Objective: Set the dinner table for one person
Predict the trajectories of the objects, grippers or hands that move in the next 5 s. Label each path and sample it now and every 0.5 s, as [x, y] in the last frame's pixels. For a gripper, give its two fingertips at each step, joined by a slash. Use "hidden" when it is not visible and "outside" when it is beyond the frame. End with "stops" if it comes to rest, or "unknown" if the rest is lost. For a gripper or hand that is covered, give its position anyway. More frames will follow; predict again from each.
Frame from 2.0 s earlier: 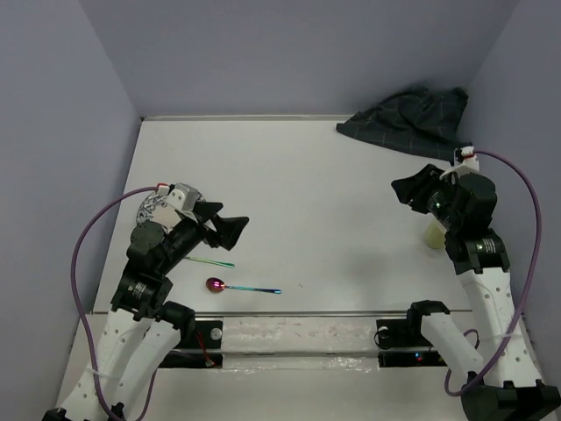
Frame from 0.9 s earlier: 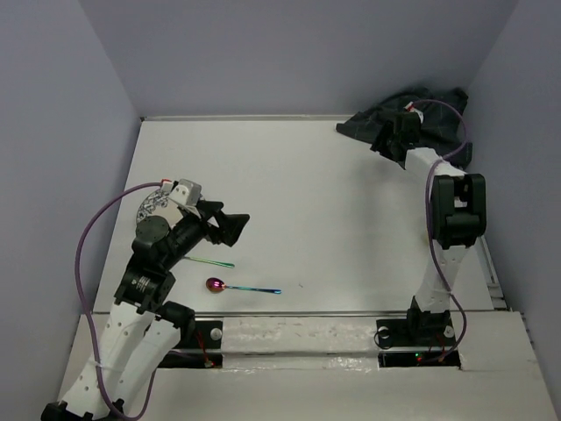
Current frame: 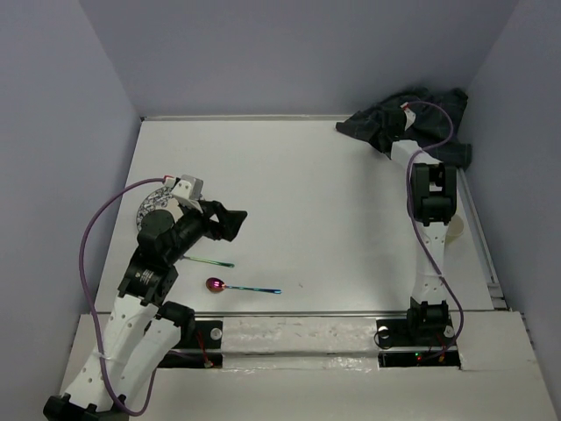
dark checked cloth placemat: [415, 126] [412, 128] [411, 128] [361, 150] [319, 168] [317, 171] [316, 171] stops
robot's left gripper: [222, 204]/[245, 212] [221, 203]/[244, 211] [221, 204]/[244, 211] [221, 204]/[239, 208] [231, 227]/[239, 223] [225, 228]/[236, 221] [230, 208]/[241, 198] [233, 206]/[242, 196] [236, 201]/[245, 191] [237, 202]/[241, 197] [235, 203]/[235, 203]
robot's right gripper: [374, 143]/[374, 143] [363, 138]/[373, 145] [370, 139]/[371, 140] [340, 160]/[340, 160] [275, 205]/[284, 209] [299, 207]/[306, 209] [317, 224]/[323, 224] [319, 234]/[324, 234] [317, 240]/[323, 240] [317, 242]/[323, 241] [321, 233]/[332, 233]

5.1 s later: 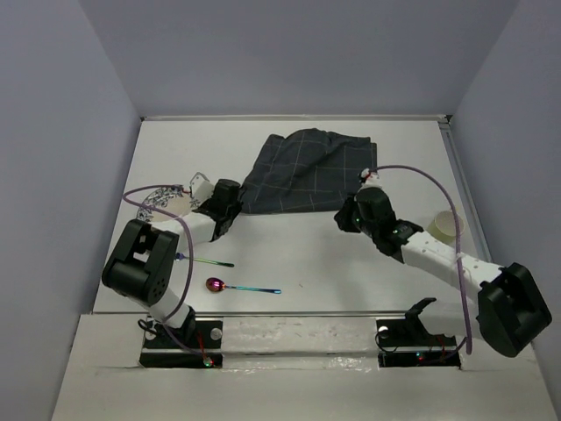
robot's left gripper: [234, 204]/[234, 204] [241, 210]/[241, 210] [243, 206]/[243, 206] [242, 208]/[242, 208] [241, 201]/[241, 201] [238, 210]/[238, 210] [233, 217]/[239, 212] [226, 220]/[232, 214] [229, 219]/[230, 218] stops
robot's right gripper: [336, 216]/[336, 216] [366, 182]/[372, 185] [368, 183]/[376, 185] [374, 184]/[374, 184] [380, 177]/[380, 177] [378, 231]/[379, 231] [373, 210]/[384, 215] [367, 182]/[374, 184] [368, 182]/[376, 184] [371, 183]/[371, 183] [376, 180]/[376, 180]

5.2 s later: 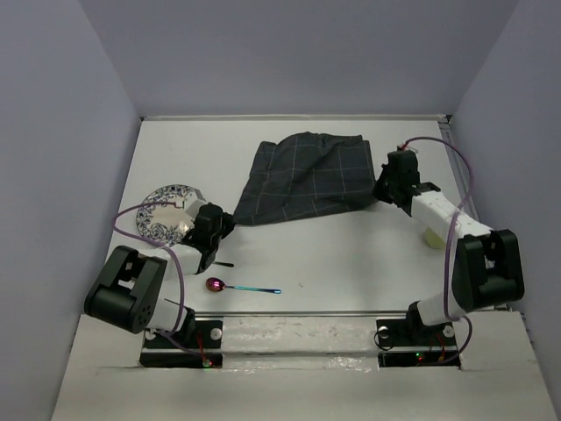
dark checked cloth placemat: [310, 179] [314, 188] [316, 198] [316, 203] [307, 196] [300, 186] [298, 185] [295, 189] [299, 201] [304, 178] [303, 158]
robot's left gripper: [231, 215]/[231, 215] [230, 211]/[230, 211] [225, 212]/[225, 212] [222, 208]/[222, 208] [223, 214]/[223, 214] [223, 214]/[223, 214] [222, 213]/[222, 213] [219, 203]/[219, 203] [188, 147]/[188, 147] [211, 140]/[211, 140] [209, 136]/[209, 136]
robot's right gripper: [376, 192]/[376, 192] [378, 235]/[378, 235] [382, 235]/[382, 235] [373, 236]/[388, 245] [367, 223]/[367, 223] [370, 204]/[384, 211] [367, 218]/[372, 223] [377, 206]/[377, 206] [424, 142]/[424, 142] [400, 135]/[400, 135] [402, 133]/[402, 133]

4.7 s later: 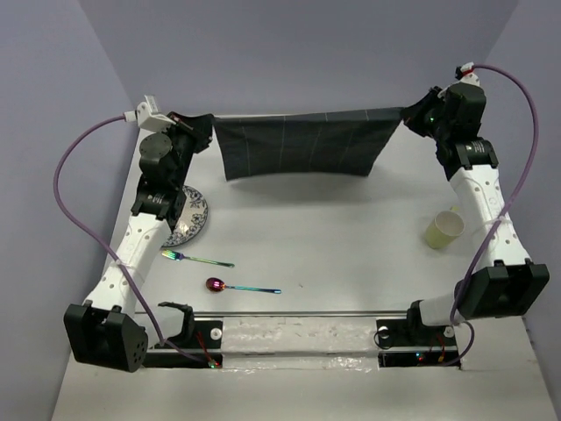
dark checked cloth placemat: [304, 143] [301, 170] [299, 192] [299, 196] [300, 200] stops
blue floral plate: [172, 215] [172, 215] [172, 215] [172, 215] [172, 215] [172, 215] [172, 215] [173, 213] [218, 173] [292, 191] [296, 193]
robot's left gripper: [208, 115]/[208, 115] [220, 198]/[220, 198] [219, 219]/[219, 219] [206, 221]/[222, 208] [157, 161]/[186, 155] [163, 180]/[195, 174] [164, 180]/[196, 176] [162, 181]/[194, 176] [145, 184]/[178, 177] [151, 182]/[184, 176] [154, 181]/[187, 176]
robot's right gripper: [406, 111]/[406, 111] [381, 204]/[381, 204] [375, 237]/[375, 237] [373, 231]/[384, 238] [293, 205]/[305, 208] [216, 205]/[225, 206] [199, 213]/[204, 215] [198, 216]/[198, 216] [241, 178]/[241, 178] [318, 196]/[318, 196] [325, 197]/[325, 197]

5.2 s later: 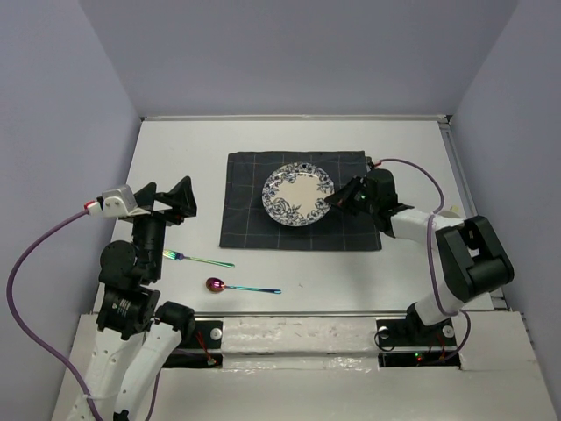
pale green mug: [444, 228] hidden hidden hidden [444, 228] [444, 228] [442, 228] [421, 205] [383, 169] [360, 158] [360, 158]
robot's left gripper: [155, 181]/[188, 176] [157, 181]/[189, 176] [158, 181]/[190, 176] [157, 181]/[190, 176] [157, 182]/[189, 178] [159, 187]/[191, 188] [160, 189]/[192, 192] [160, 189]/[191, 192] [164, 187]/[196, 189] stops
robot's right gripper: [324, 199]/[324, 199] [322, 205]/[322, 205] [319, 205]/[319, 205] [314, 198]/[322, 205] [341, 192]/[355, 199] [424, 193]/[439, 203] [432, 211]/[443, 219] [420, 198]/[420, 198] [367, 155]/[367, 155] [354, 152]/[354, 152] [343, 150]/[365, 149]

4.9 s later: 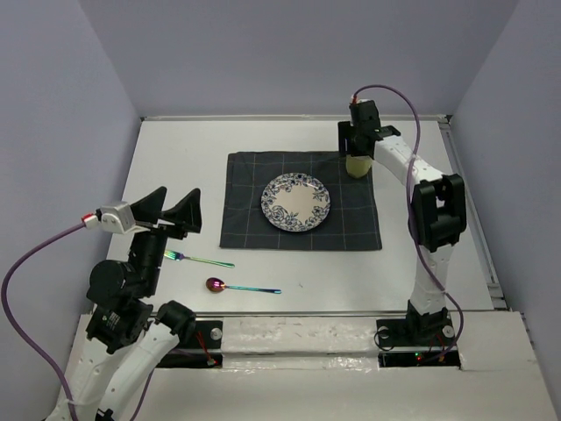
iridescent spoon: [240, 288] [240, 288] [240, 288] [251, 273] [264, 256] [301, 218] [336, 198] [340, 200] stops
robot's left gripper: [165, 186]/[197, 187] [161, 184]/[194, 181] [142, 191]/[175, 180] [125, 197]/[158, 181] [123, 196]/[156, 180] [126, 195]/[159, 182] [129, 196]/[162, 188] [131, 196]/[164, 188] [134, 194]/[166, 187] [135, 194]/[168, 186] [120, 201]/[152, 189]
robot's right gripper: [345, 152]/[363, 151] [293, 189]/[312, 181] [249, 289]/[259, 271] [241, 291]/[243, 286] [251, 294]/[251, 294] [304, 210]/[304, 210] [344, 193]/[344, 193] [344, 197]/[344, 197] [342, 199]/[344, 199] [334, 188]/[340, 188] [222, 239]/[228, 231]

